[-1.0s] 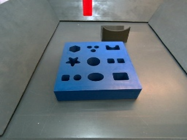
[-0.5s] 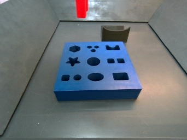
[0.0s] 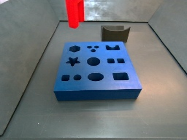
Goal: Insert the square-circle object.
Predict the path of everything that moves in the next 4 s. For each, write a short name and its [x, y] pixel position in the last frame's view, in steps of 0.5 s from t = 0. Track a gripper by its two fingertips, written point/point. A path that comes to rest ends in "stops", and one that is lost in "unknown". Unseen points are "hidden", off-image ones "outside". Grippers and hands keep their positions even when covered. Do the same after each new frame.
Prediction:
red square-circle peg: [75, 6] [70, 19] [66, 32] [63, 41] [60, 51] [59, 60] [63, 66] [67, 73] [70, 78]
gripper: outside [75, 14]/[65, 10] [69, 31]/[63, 25] [62, 44]/[62, 37] [56, 58]/[59, 49] [57, 63]/[59, 53] [65, 65]/[68, 55] [67, 73]/[69, 64] [68, 81]/[71, 71]

